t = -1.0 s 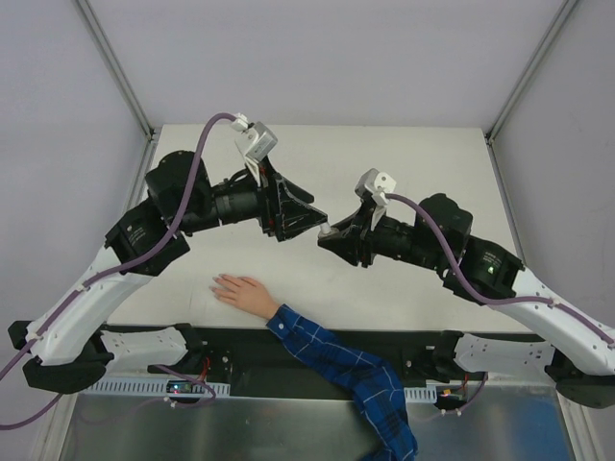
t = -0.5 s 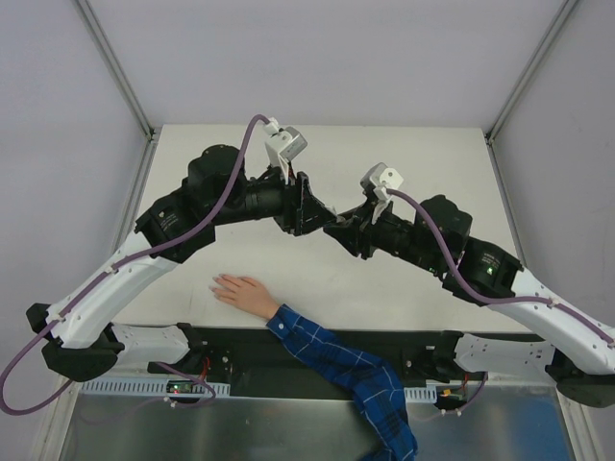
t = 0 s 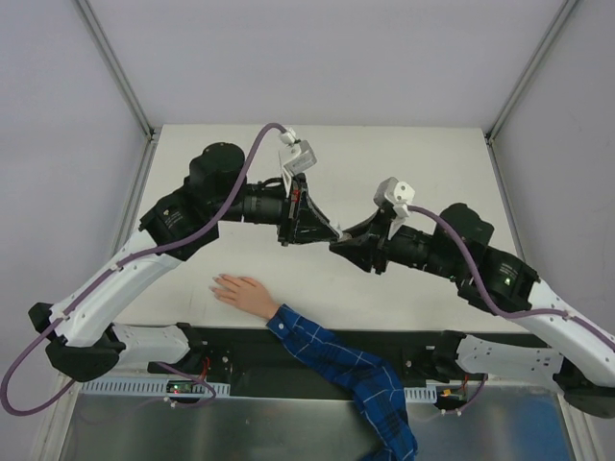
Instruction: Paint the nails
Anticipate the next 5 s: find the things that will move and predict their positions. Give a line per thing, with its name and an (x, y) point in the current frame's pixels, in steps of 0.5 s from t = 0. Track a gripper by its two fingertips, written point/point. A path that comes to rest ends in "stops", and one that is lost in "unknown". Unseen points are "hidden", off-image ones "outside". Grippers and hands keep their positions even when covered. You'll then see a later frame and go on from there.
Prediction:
nail polish bottle with white cap: (341, 235) (329, 279) (331, 242) (342, 220) (349, 234) (337, 262) (339, 245) (340, 232) (330, 262) (330, 261) (335, 249)
robot's left gripper: (340, 234)/(340, 236) (334, 259)/(324, 279) (316, 210)/(324, 243) (338, 204)/(347, 213) (355, 230)/(356, 233) (349, 244)/(339, 270) (329, 210)/(341, 228) (341, 223)/(342, 224) (333, 262)/(332, 265) (330, 227)/(332, 251) (331, 231)/(337, 247)
robot's right gripper: (330, 245)/(334, 237) (335, 315)/(329, 305) (327, 253)/(329, 245) (331, 223)/(336, 217) (337, 245)/(339, 238) (329, 278)/(326, 270) (329, 245)/(332, 238) (332, 233)/(336, 226) (324, 287)/(321, 278) (325, 278)/(325, 269) (328, 258)/(330, 251)

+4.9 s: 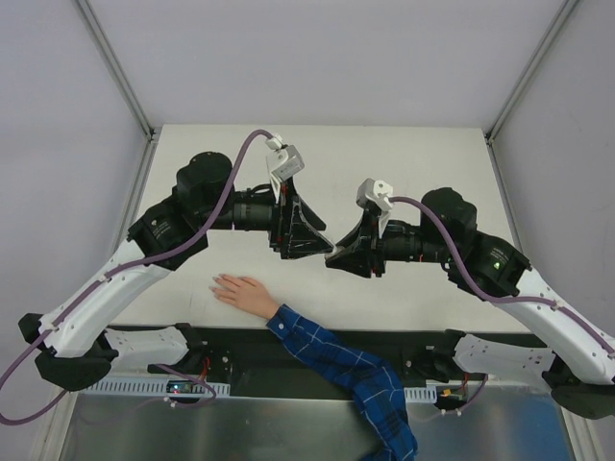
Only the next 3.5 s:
nail polish bottle with white cap: (334, 251) (334, 234) (328, 203) (325, 197) stops
robot's left gripper: (328, 228)/(334, 246) (339, 234)/(340, 237) (327, 187)/(330, 189) (327, 191)/(330, 192) (328, 187)/(331, 188) (323, 186)/(326, 187) (312, 186)/(334, 192) (288, 163)/(313, 177)
robot's right gripper: (327, 260)/(329, 252) (330, 255)/(335, 242) (378, 267)/(409, 253) (423, 267)/(457, 261) (426, 267)/(461, 262) (426, 267)/(461, 262) (431, 264)/(467, 259) (477, 243)/(521, 245)

